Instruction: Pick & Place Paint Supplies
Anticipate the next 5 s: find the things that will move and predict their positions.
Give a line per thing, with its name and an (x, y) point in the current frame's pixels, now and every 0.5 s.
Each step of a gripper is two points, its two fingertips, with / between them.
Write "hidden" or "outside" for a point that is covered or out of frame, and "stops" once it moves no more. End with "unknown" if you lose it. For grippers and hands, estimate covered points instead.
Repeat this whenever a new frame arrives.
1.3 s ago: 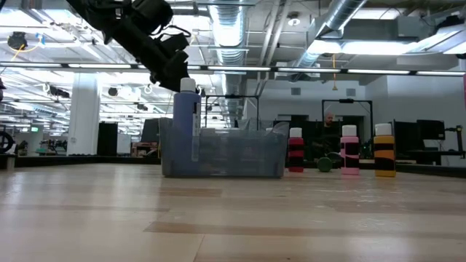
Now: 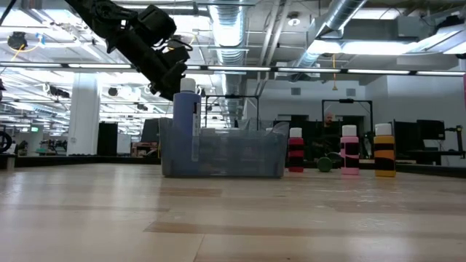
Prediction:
black paint bottle: hidden hidden hidden (219, 43) (220, 71) (222, 98) (221, 121) (218, 127) stops
robot's left gripper: (191, 106)/(194, 106) (190, 102)/(193, 102) (193, 46)/(196, 44) (216, 9)/(217, 4) (230, 54)/(231, 50) (228, 72)/(230, 69) (224, 83)/(226, 81) (222, 89)/(224, 87) (221, 89)/(225, 86) (220, 82)/(225, 79) (204, 27)/(210, 17)

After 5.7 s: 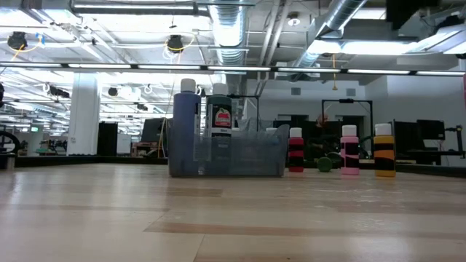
large dark pink paint bottle: (465, 122) (465, 122) (465, 122) (465, 122) (465, 122) (465, 121) (396, 97) (308, 85) (269, 97) (249, 108) (247, 118)
robot's left gripper: outside outside (140, 10)/(140, 5) (129, 29)/(129, 29) (129, 33)/(129, 33) (131, 52)/(131, 52) stops
robot's right gripper: (388, 22)/(393, 29) (454, 21)/(458, 35) outside outside outside outside (416, 51)/(415, 55) (319, 57)/(320, 61) (271, 64)/(271, 67) (262, 76)/(262, 79) (260, 84)/(260, 87)

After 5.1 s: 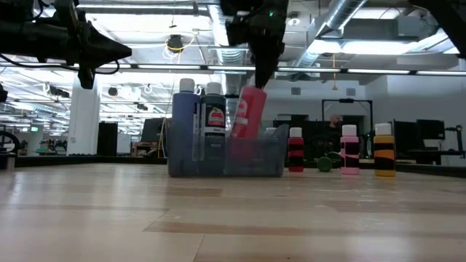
large dark pink paint bottle: (247, 120) (244, 130) stops
robot's right gripper: (258, 87)/(258, 90) (252, 98)/(253, 100) (238, 96)/(240, 99) (234, 96)/(236, 99) (227, 95)/(230, 97) (223, 78)/(226, 81) (269, 61)/(270, 70) (386, 17)/(386, 35) outside outside outside

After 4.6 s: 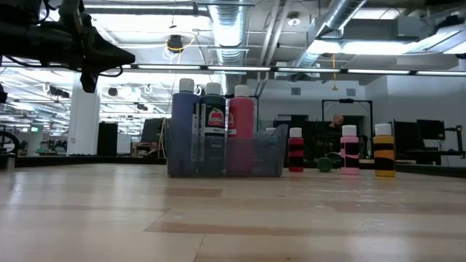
large light pink paint bottle: hidden hidden (465, 115) (432, 104) (350, 80) (281, 78) (232, 94) (216, 102) (208, 109) (200, 116) (191, 124)
robot's right gripper: outside outside outside outside/(451, 55) (353, 36)/(348, 44) (279, 26)/(277, 33) (232, 46)/(231, 50) (225, 73)/(225, 76) (218, 76)/(218, 80) (208, 71)/(209, 76) (200, 70)/(201, 75)

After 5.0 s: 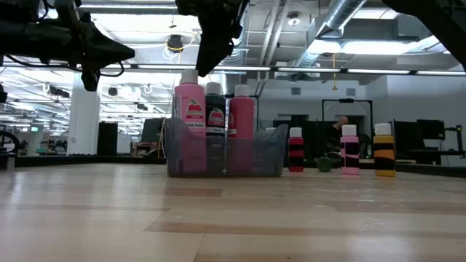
small yellow bottle with black stripes: hidden hidden hidden hidden hidden hidden hidden (225, 45) (236, 62) (230, 106) (217, 113)
robot's left gripper: (135, 54)/(134, 54) (135, 53)/(135, 53) (136, 50)/(136, 50) (137, 49)/(137, 49) (137, 48)/(137, 48) (137, 47)/(137, 47) (137, 46)/(137, 46) stops
robot's right gripper: (200, 70)/(201, 75) (226, 44)/(228, 50) (222, 73)/(228, 76) (208, 111)/(215, 111) (208, 130)/(214, 128) (209, 129)/(212, 129) (214, 95)/(216, 95) (229, 1)/(231, 7) (238, 36)/(240, 41) (223, 82)/(226, 84) (208, 88)/(213, 91)

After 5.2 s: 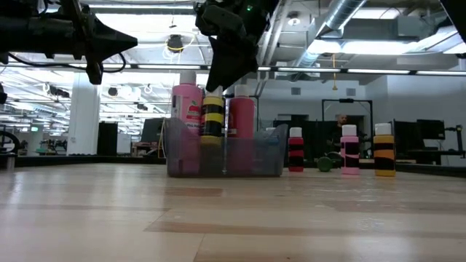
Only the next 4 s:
small yellow bottle with black stripes: (212, 116) (210, 120) (209, 129) (208, 137) (208, 140) stops
robot's right gripper: (209, 89)/(214, 92) (208, 88)/(213, 91) (205, 100)/(210, 103) (204, 108)/(209, 111) (203, 112)/(211, 116) (198, 109)/(208, 115) (197, 78)/(206, 87) (231, 28)/(236, 39) (263, 95)/(263, 95)

